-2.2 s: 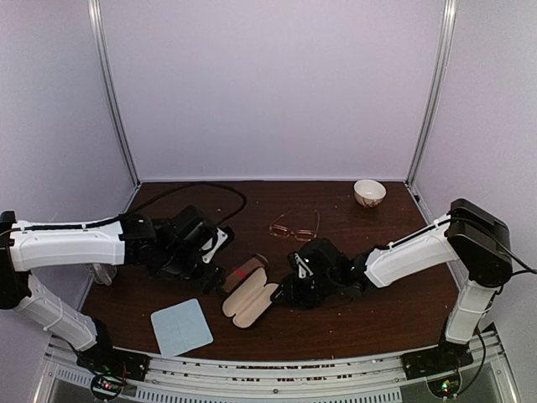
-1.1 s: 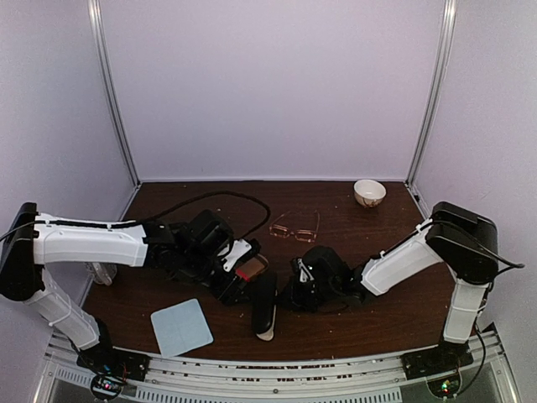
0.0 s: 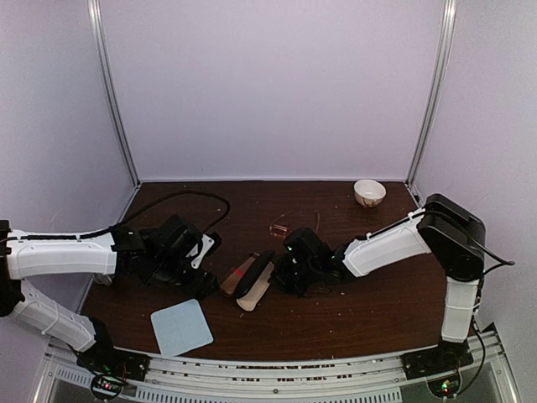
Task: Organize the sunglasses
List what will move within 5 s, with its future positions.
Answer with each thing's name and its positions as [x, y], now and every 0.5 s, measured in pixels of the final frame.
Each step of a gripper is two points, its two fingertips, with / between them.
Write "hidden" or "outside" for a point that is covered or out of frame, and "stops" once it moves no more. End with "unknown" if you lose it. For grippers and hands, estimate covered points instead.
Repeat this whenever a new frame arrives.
black glasses case with beige lining: [255, 281] [248, 282] [242, 282] stops
brown glasses case with red stripe: [240, 275] [235, 272] [229, 270] stops
light blue cleaning cloth: [181, 327] [181, 327] [181, 327] [181, 327] [181, 327] [181, 327] [181, 327] [181, 327] [180, 329] [195, 332] [216, 336]
left gripper: [208, 297]/[218, 287] [206, 298]/[216, 288] [204, 299]/[214, 289] [201, 299]/[211, 289] [188, 302]/[199, 291] [175, 309]/[185, 298] [163, 315]/[170, 306] [157, 315]/[165, 306] [155, 313]/[164, 303] stops
right gripper: [268, 279]/[272, 284] [261, 275]/[268, 283] [253, 272]/[264, 282] [259, 273]/[270, 285] [267, 268]/[278, 278] [240, 303]/[253, 312] [211, 340]/[226, 347] [199, 352]/[215, 358] [200, 342]/[208, 347] [219, 341]/[225, 346] [244, 346]/[249, 350]

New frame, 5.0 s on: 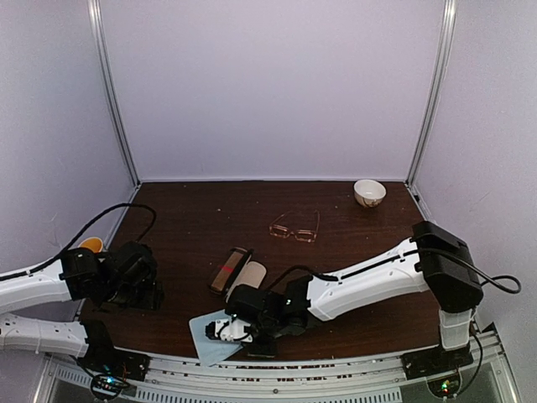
light blue cleaning cloth: [217, 336] [242, 327] [268, 316] [292, 308] [299, 315] [298, 322] [299, 322] [299, 322] [300, 321] [304, 309] [311, 295]
left gripper: [154, 310]/[164, 299] [164, 302]/[174, 290] [178, 294]/[188, 281] [193, 286]/[203, 272] [199, 283]/[209, 269] stops
right gripper: [246, 346]/[251, 350] [267, 322]/[273, 326] [290, 314]/[294, 319] [311, 314]/[315, 319] [312, 334]/[321, 342] [308, 342]/[321, 352] [317, 320]/[326, 329] [317, 311]/[325, 321] [318, 312]/[324, 319] [322, 299]/[327, 304] [323, 282]/[329, 287]

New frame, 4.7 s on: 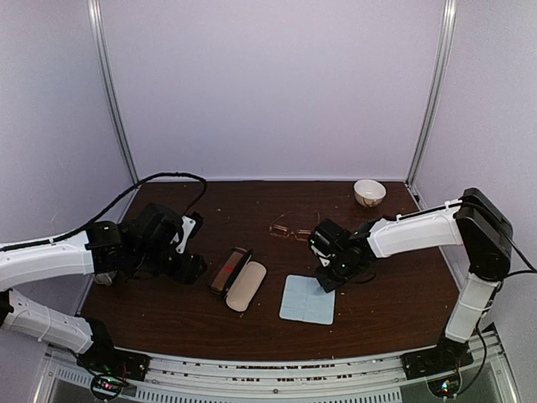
light blue cleaning cloth: [308, 300] [313, 291] stops
left gripper: [193, 284]/[207, 268] [197, 285]/[212, 269] [228, 292]/[244, 280] [260, 300]/[276, 291] [274, 306]/[291, 300] [280, 310]/[298, 307] [281, 314]/[297, 312] [284, 314]/[296, 312] [289, 312]/[294, 309] [287, 311]/[292, 308] [284, 311]/[289, 307]
right gripper: [323, 287]/[328, 292] [324, 277]/[330, 282] [336, 270]/[342, 279] [348, 263]/[354, 277] [349, 264]/[356, 280] [348, 267]/[355, 283] [347, 268]/[354, 284] [345, 278]/[354, 294] [341, 297]/[352, 313] [331, 321]/[343, 337] [321, 326]/[336, 342]

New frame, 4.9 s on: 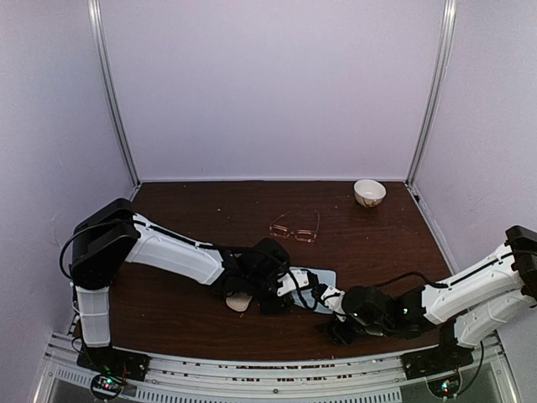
left gripper: [284, 311]/[289, 307] [284, 311]/[289, 307] [284, 311]/[289, 307] [284, 311]/[289, 307] [285, 311]/[290, 307] [286, 311]/[291, 307] [288, 311]/[292, 307] [289, 306]/[293, 303] [289, 299]/[293, 296] [290, 295]/[294, 291] [289, 294]/[294, 290]
right gripper: [320, 327]/[335, 343] [328, 318]/[343, 335] [327, 313]/[340, 329] [323, 311]/[332, 321] [325, 309]/[330, 315] [327, 309]/[332, 314] [329, 308]/[334, 314] [330, 305]/[334, 310] [329, 297]/[333, 303] [328, 297]/[332, 303] [327, 293]/[334, 301]

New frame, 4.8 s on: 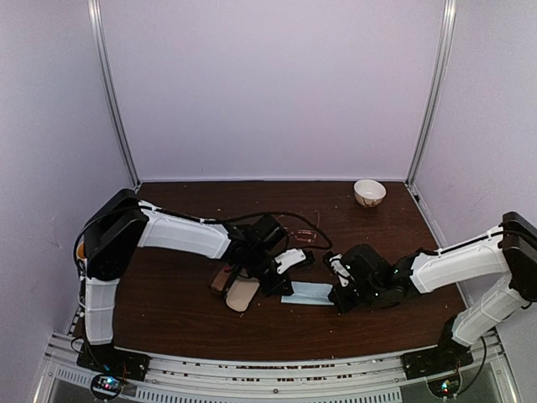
left gripper: [289, 296]/[294, 292] [287, 291]/[294, 287] [286, 289]/[294, 284] [281, 284]/[292, 277] [273, 290]/[285, 284] [271, 304]/[284, 298] [274, 314]/[288, 309] [274, 315]/[289, 310] [274, 313]/[289, 308] [278, 312]/[289, 307] [283, 312]/[290, 309]
right gripper: [328, 296]/[333, 301] [326, 287]/[334, 299] [331, 277]/[339, 294] [347, 247]/[360, 271] [348, 248]/[364, 274] [341, 261]/[359, 285] [334, 271]/[353, 294] [331, 275]/[349, 297] [331, 276]/[348, 299] [331, 277]/[347, 301] [331, 285]/[345, 305]

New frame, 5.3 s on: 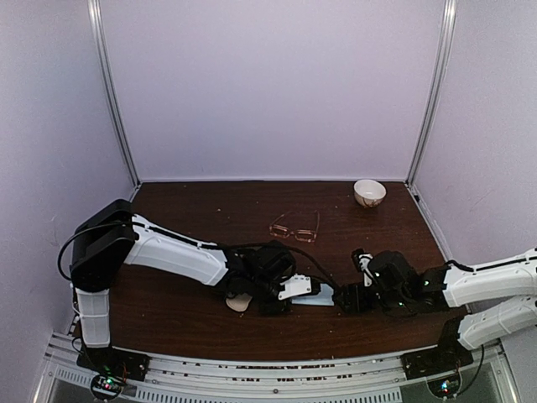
light blue cleaning cloth: [309, 294] [309, 294] [309, 294] [309, 294] [312, 296] [308, 300] [304, 303] [296, 305] [288, 304] [278, 302] [274, 301]
left gripper: [285, 311]/[290, 308] [285, 311]/[290, 308] [285, 311]/[290, 308] [285, 311]/[290, 308] [288, 308]/[294, 305] [284, 311]/[290, 307] [280, 314]/[285, 310] [273, 317]/[278, 313] [268, 315]/[273, 311] [257, 312]/[262, 308] [252, 311]/[257, 306]
right gripper: [332, 295]/[343, 311] [322, 303]/[335, 315] [321, 304]/[333, 314] [325, 302]/[331, 309] [332, 301]/[336, 306] [329, 298]/[333, 303] [324, 296]/[328, 301] [315, 293]/[320, 298] [304, 288]/[308, 293] [291, 283]/[296, 288] [285, 280]/[290, 285]

